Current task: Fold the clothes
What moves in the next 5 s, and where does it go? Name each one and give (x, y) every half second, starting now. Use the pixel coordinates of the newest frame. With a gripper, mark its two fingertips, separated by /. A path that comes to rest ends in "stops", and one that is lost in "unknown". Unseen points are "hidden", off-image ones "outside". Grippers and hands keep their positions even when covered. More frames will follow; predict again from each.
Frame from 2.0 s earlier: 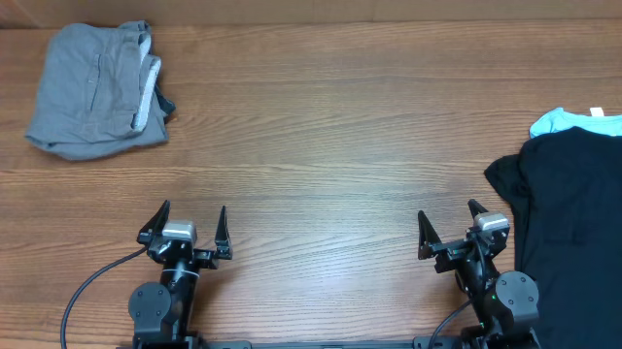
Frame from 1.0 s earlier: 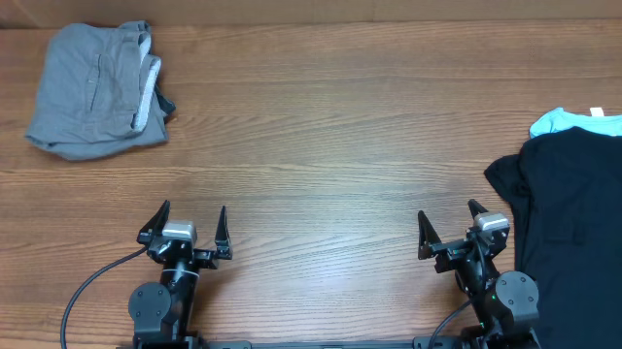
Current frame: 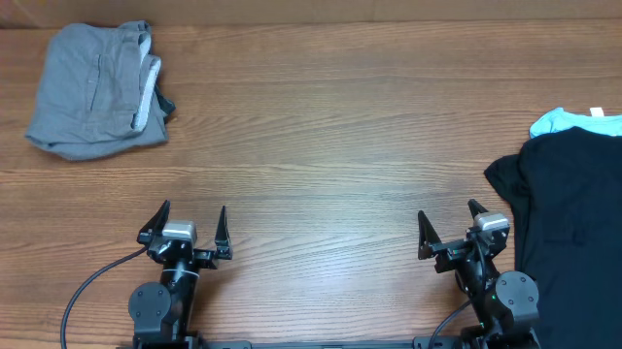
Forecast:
robot's left gripper: (167, 203)/(220, 206) (167, 203)/(220, 206) (169, 203)/(221, 206) (187, 203)/(231, 207) (161, 190)/(217, 195) (167, 174)/(220, 166) (196, 183)/(247, 178) (212, 184)/(264, 185) (212, 179)/(264, 180) (210, 178)/(263, 180) (207, 176)/(260, 178)
robot's right gripper: (420, 214)/(469, 202) (420, 214)/(469, 203) (414, 217)/(462, 203) (397, 230)/(437, 204) (414, 191)/(459, 172) (404, 154)/(450, 155) (496, 134)/(532, 167) (600, 169)/(610, 211) (582, 201)/(592, 240) (581, 217)/(587, 239) (566, 188)/(566, 188)

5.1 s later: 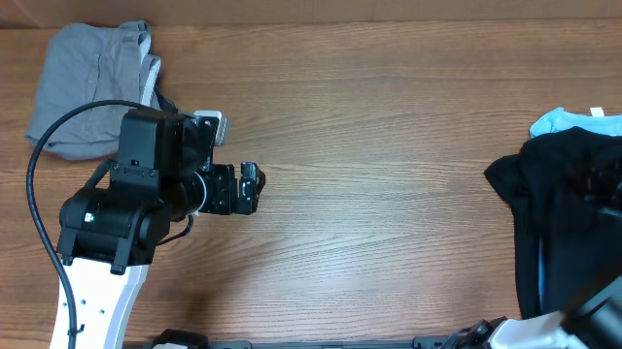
black t-shirt: (595, 231) (554, 211) (458, 211) (445, 211) (445, 211) (445, 211) (442, 213) (392, 206) (312, 193) (296, 190) (296, 190)
robot's left gripper: (206, 173)/(260, 176) (175, 145)/(234, 144) (116, 130)/(190, 129) (200, 120)/(257, 131) (282, 126)/(322, 142) (301, 148)/(330, 158) (313, 171)/(313, 171) (204, 136)/(205, 136) (163, 135)/(201, 127) (227, 108)/(270, 112) (266, 54)/(307, 65)
robot's right gripper: (568, 168)/(568, 168) (437, 102)/(437, 102) (261, 210)/(289, 194) (387, 114)/(421, 118) (417, 139)/(455, 148) (422, 148)/(462, 158) (424, 147)/(465, 157) (431, 144)/(474, 156) (431, 139)/(470, 150) (399, 132)/(427, 143) (410, 143)/(443, 153)

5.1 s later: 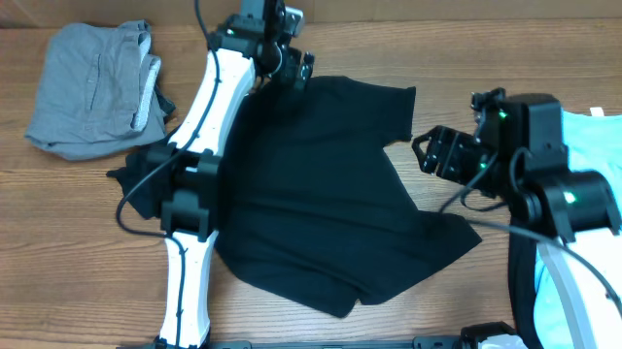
black t-shirt: (296, 190) (296, 189) (282, 171) (271, 158) (271, 158) (281, 155) (332, 146) (347, 143) stops
robot's left gripper: (270, 61)/(309, 73) (284, 85)/(299, 91) (202, 45)/(209, 43) (194, 33)/(233, 22) (177, 21)/(232, 19) (193, 18)/(258, 28) (196, 24)/(259, 32) (162, 29)/(233, 37) (145, 107)/(214, 112) (169, 155)/(228, 160) (176, 166)/(232, 170)
robot's right gripper: (415, 147)/(449, 157) (420, 166)/(456, 176) (419, 169)/(459, 181) (413, 142)/(449, 155) (411, 134)/(440, 147) (419, 145)/(419, 145) (504, 81)/(529, 107) (504, 93)/(534, 125) (493, 149)/(529, 185) (457, 219)/(479, 248) (453, 236)/(453, 236)

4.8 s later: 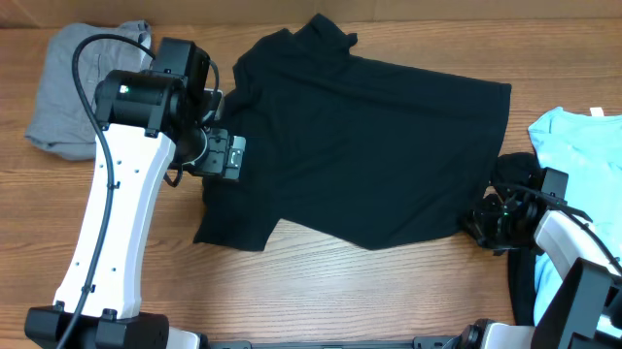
robot's left gripper: (176, 164)/(232, 169) (176, 163)/(233, 167) (177, 162)/(233, 166) (177, 160)/(233, 164) (177, 161)/(233, 165) (177, 161)/(233, 166) (176, 164)/(232, 169) (174, 164)/(230, 169) (173, 168)/(229, 173) (162, 199)/(213, 188) (185, 216)/(229, 204)
robot's right gripper: (458, 219)/(464, 227) (464, 210)/(465, 211) (461, 173)/(472, 189) (462, 191)/(479, 211) (449, 221)/(450, 223) (462, 217)/(488, 245) (459, 234)/(479, 256) (459, 252)/(459, 252) (446, 279)/(447, 281) (441, 243)/(458, 269) (455, 209)/(475, 234)

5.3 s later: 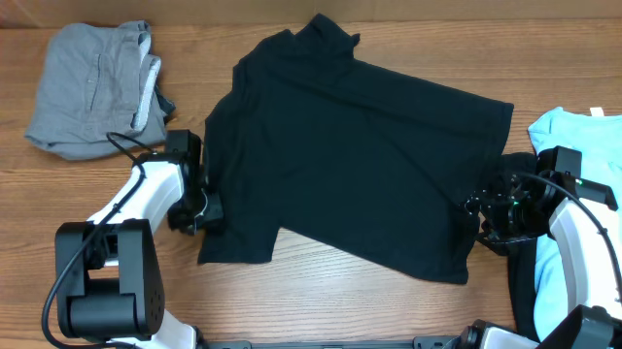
black t-shirt: (345, 154) (324, 170) (312, 179) (312, 179) (314, 175) (322, 170) (330, 167) (330, 167) (315, 171) (305, 174) (305, 173)
robot's left gripper: (204, 228)/(209, 227) (159, 263)/(163, 261) (165, 262)/(193, 246) (174, 210)/(208, 198) (194, 195)/(234, 191) (199, 188)/(241, 185) (194, 180)/(240, 178) (173, 201)/(219, 191) (189, 208)/(200, 204) (168, 219)/(194, 208) (143, 194)/(191, 177)
robot's right gripper: (455, 210)/(476, 236) (457, 218)/(477, 243) (463, 197)/(466, 200) (450, 161)/(452, 164) (451, 137)/(452, 140) (461, 103)/(462, 105) (470, 74)/(477, 90) (494, 68)/(509, 90) (462, 104)/(486, 121) (439, 152)/(457, 166) (438, 174)/(438, 174)

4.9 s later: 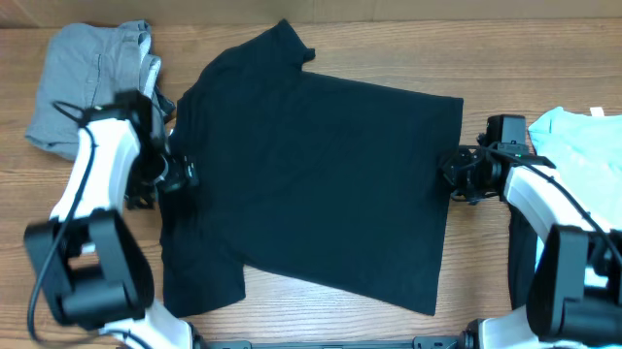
black t-shirt: (305, 174) (304, 172) (305, 170) (305, 169) (311, 167) (324, 166) stops
robot's left gripper: (154, 208)/(196, 193) (135, 189)/(185, 170) (139, 190)/(188, 171) (140, 193)/(189, 174) (140, 194)/(190, 175) (142, 211)/(192, 192) (176, 263)/(220, 241) (195, 305)/(228, 281) (219, 287)/(223, 283) (219, 250)/(221, 249) (218, 248)/(220, 246)
robot's right gripper: (438, 176)/(439, 176) (430, 145)/(430, 146) (455, 141)/(455, 141) (451, 148)/(465, 163) (459, 139)/(459, 139) (468, 131)/(485, 154) (478, 132)/(499, 160) (477, 135)/(499, 161) (473, 145)/(498, 177) (483, 211)/(498, 242) (463, 257)/(474, 278)

